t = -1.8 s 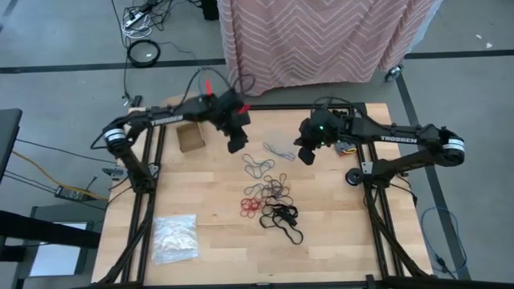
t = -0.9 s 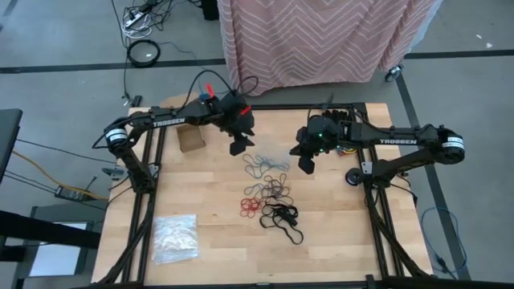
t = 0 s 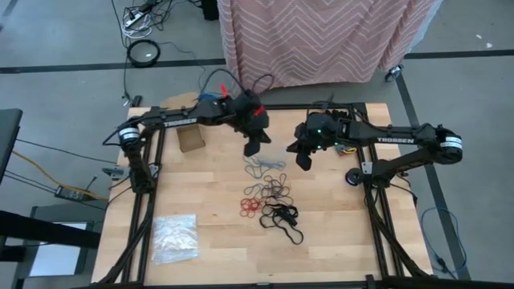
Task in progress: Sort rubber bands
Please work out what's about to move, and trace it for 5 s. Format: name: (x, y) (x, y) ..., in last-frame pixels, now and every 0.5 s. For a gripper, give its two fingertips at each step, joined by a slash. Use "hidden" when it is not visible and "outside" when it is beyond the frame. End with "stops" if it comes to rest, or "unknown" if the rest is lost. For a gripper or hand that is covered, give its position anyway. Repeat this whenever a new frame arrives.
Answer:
small clear plastic bag: (271, 157) (269, 156) (268, 157) (268, 157) (268, 156) (269, 156) (270, 157) (268, 152) (267, 142) stops
blue-gray rubber band: (269, 164) (268, 162) (267, 161) (267, 161) (267, 161) (266, 161) (266, 163) (266, 158) (263, 148) stops
robot's left gripper: (270, 142)/(270, 143) (276, 143)/(276, 143) (241, 131)/(241, 136) (250, 136)/(249, 145) (250, 144)/(250, 145) (263, 146)/(263, 146) (275, 147)/(275, 147) (266, 136)/(266, 137) (257, 131)/(257, 132) (258, 125)/(258, 127) (263, 125)/(264, 128)
robot's right gripper: (287, 150)/(287, 150) (285, 150)/(285, 150) (285, 152)/(285, 152) (285, 151)/(285, 151) (285, 151)/(285, 151) (282, 150)/(282, 150) (276, 149)/(276, 149) (281, 145)/(281, 145) (288, 140)/(288, 140) stops

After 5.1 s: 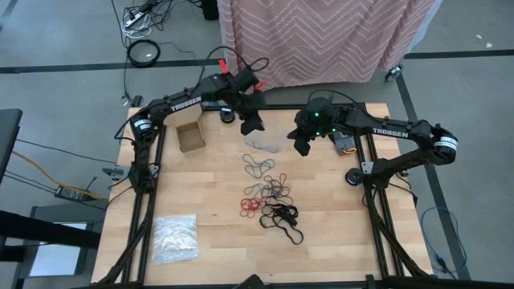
small clear plastic bag: (266, 139) (275, 137) (281, 137) (279, 138) (278, 139) (277, 140) stops
blue-gray rubber band: (262, 145) (273, 144) (280, 143) (278, 143) (278, 143) (276, 144) (274, 149) stops
gray rubber band: (256, 163) (256, 163) (256, 163) (256, 163) (258, 159) (265, 147) (278, 124) (278, 124) (278, 124) (276, 117) (275, 120)
robot's left gripper: (263, 125)/(263, 129) (256, 120)/(257, 128) (246, 145)/(246, 152) (245, 152)/(246, 159) (244, 157)/(244, 157) (262, 129)/(262, 129) (273, 109)/(273, 109) (276, 112)/(276, 112) (279, 110)/(279, 110) (277, 104)/(277, 104) (275, 107)/(275, 107)

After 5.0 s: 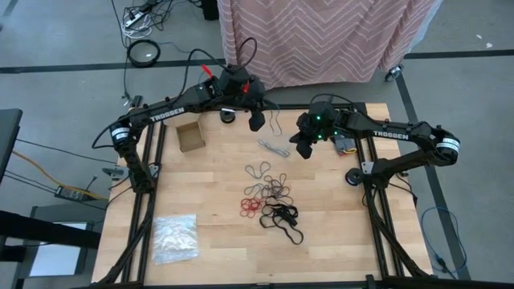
gray rubber band: (275, 120) (275, 132) (276, 142) stops
gray rubber band: (258, 170) (258, 170) (258, 170) (258, 170) (258, 170) (258, 170) (259, 170) (259, 170) (260, 170) (262, 166) (270, 146)
robot's left gripper: (275, 107)/(275, 107) (277, 122)/(277, 122) (274, 133)/(274, 134) (270, 129)/(271, 136) (251, 164)/(251, 168) (245, 168)/(246, 170) (259, 156)/(259, 156) (246, 164)/(247, 168) (247, 168)/(248, 170) (255, 158)/(255, 159) (271, 134)/(271, 134)

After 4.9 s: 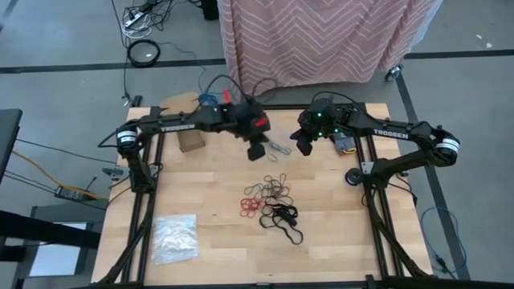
gray rubber band: (269, 152) (274, 125) (275, 120) (276, 122) (275, 130) (275, 140) stops
robot's left gripper: (268, 140)/(268, 140) (276, 109)/(276, 109) (277, 102)/(277, 102) (279, 105)/(279, 105) (275, 117)/(275, 117) (275, 125)/(275, 129) (254, 162)/(254, 167) (252, 181)/(253, 185) (253, 186)/(254, 190) (257, 175)/(257, 175) (254, 182)/(254, 186)

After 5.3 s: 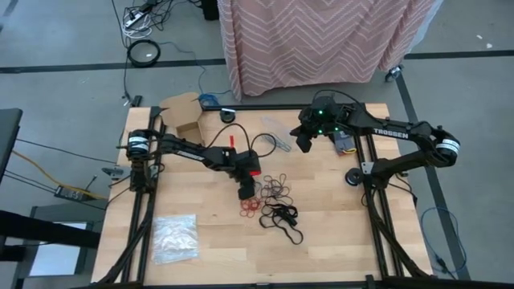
gray rubber band: (255, 189) (259, 172) (265, 155) (271, 139) (272, 129) (272, 129) (274, 126) (274, 123) (272, 120) (273, 122) (272, 125)
robot's left gripper: (252, 183)/(253, 186) (260, 167)/(260, 167) (273, 131)/(273, 131) (272, 117)/(272, 117) (270, 123)/(270, 123) (273, 121)/(273, 121) stops

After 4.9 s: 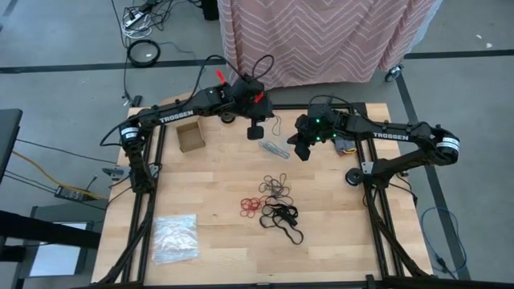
small clear plastic bag: (274, 144) (274, 144) (273, 144) (274, 148) (275, 152) (272, 150) (267, 143) (258, 119) (263, 103) stops
blue-gray rubber band: (273, 151) (273, 151) (272, 150) (274, 156) (274, 161) (272, 157) (267, 148) (257, 123) (261, 106) stops
gray rubber band: (274, 150) (274, 150) (273, 149) (274, 155) (274, 159) (272, 156) (267, 147) (257, 122) (261, 105) stops
gray rubber band: (275, 149) (275, 149) (274, 149) (275, 154) (275, 158) (272, 154) (268, 145) (258, 121) (262, 104) stops
gray rubber band: (273, 124) (269, 128) (272, 139) (274, 144) (274, 149) (272, 149) (267, 141) (258, 118) (263, 103) stops
robot's left gripper: (273, 116)/(273, 116) (267, 122)/(267, 122) (273, 133)/(273, 133) (273, 130)/(272, 136) (272, 132)/(271, 139) (269, 125)/(269, 132) (257, 125)/(258, 132) (262, 125)/(264, 132) (256, 109)/(261, 116) (272, 109)/(278, 115) (268, 104)/(275, 110)
robot's right gripper: (288, 141)/(288, 141) (288, 141)/(288, 141) (286, 141)/(286, 141) (286, 144)/(286, 144) (289, 150)/(289, 149) (287, 148)/(287, 148) (279, 137)/(279, 137) (274, 129)/(274, 129) (273, 104)/(273, 104) stops

